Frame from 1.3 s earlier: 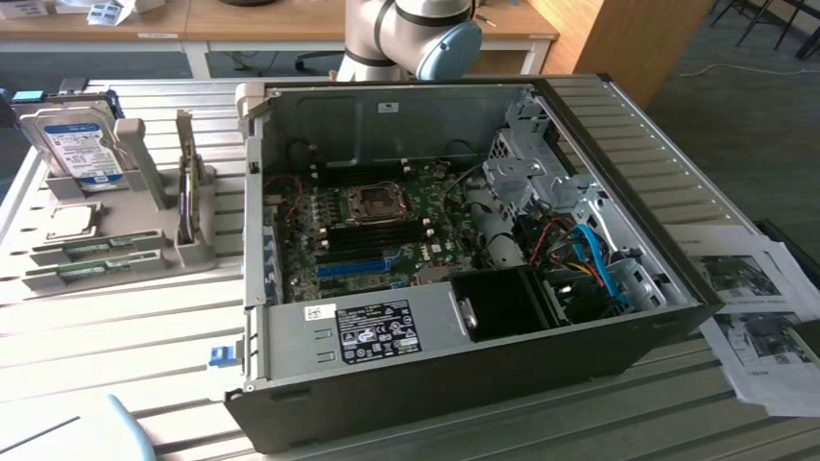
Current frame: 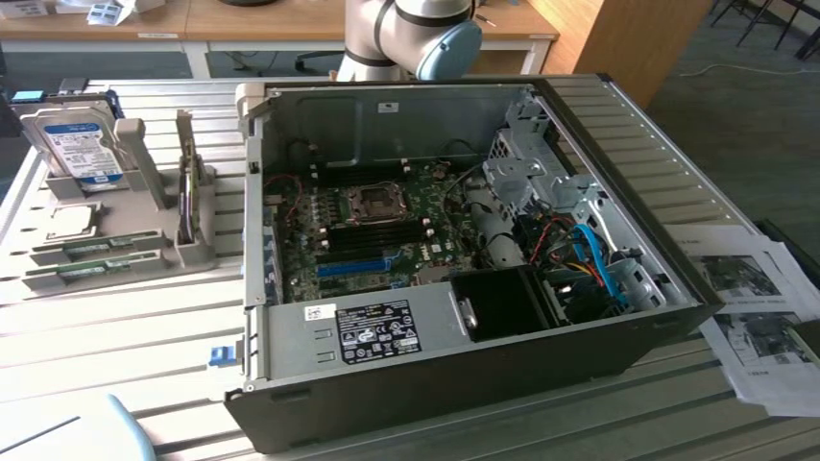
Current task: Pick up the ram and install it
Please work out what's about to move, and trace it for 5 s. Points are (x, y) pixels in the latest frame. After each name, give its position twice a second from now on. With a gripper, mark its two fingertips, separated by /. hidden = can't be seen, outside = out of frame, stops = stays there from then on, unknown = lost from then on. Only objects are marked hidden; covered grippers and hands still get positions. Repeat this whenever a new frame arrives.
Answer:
black robot gripper: (6, 137)/(14, 129) (12, 144)/(20, 136) (16, 152)/(24, 143) (20, 159)/(28, 150) (24, 164)/(32, 154) (27, 169)/(36, 159) (31, 173)/(39, 164) (34, 178)/(43, 168) stops

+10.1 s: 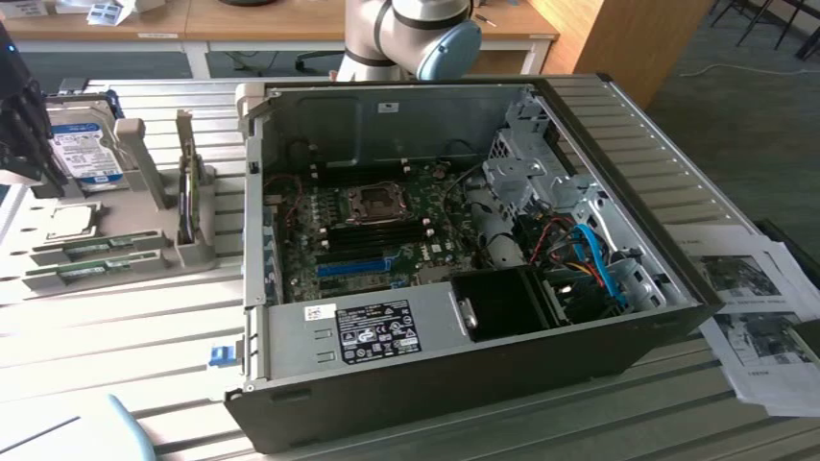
black robot gripper: (49, 197)/(58, 184) (53, 202)/(62, 189) (57, 208)/(66, 195) (60, 212)/(69, 199) (63, 216)/(72, 203) (66, 221)/(75, 207) (69, 225)/(78, 211) (69, 228)/(77, 214) (68, 231)/(77, 217) stops

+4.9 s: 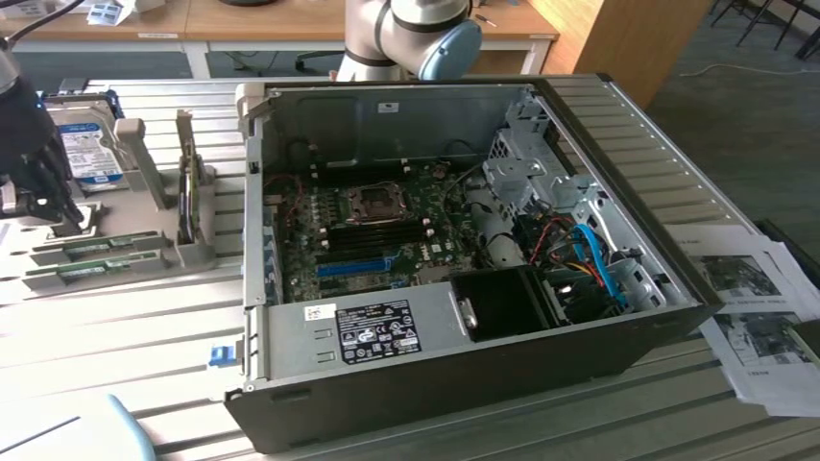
black robot gripper: (67, 236)/(76, 222) (67, 239)/(76, 225) (67, 243)/(76, 229) (67, 246)/(76, 232) (67, 250)/(76, 236) (69, 254)/(78, 240) (71, 259)/(80, 244) (74, 263)/(82, 248) (76, 266)/(84, 252) stops

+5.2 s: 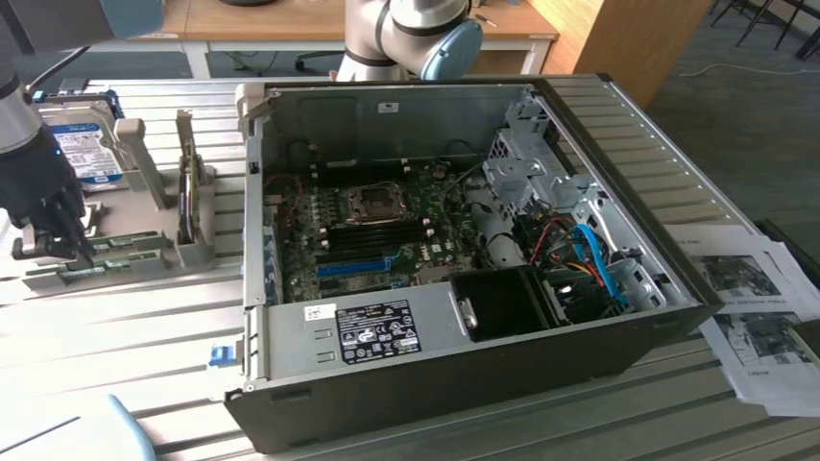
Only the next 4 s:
black robot gripper: (79, 269)/(87, 255) (80, 267)/(88, 253) (82, 265)/(89, 251) (87, 265)/(94, 250) (92, 265)/(99, 250) (95, 265)/(103, 250) stops

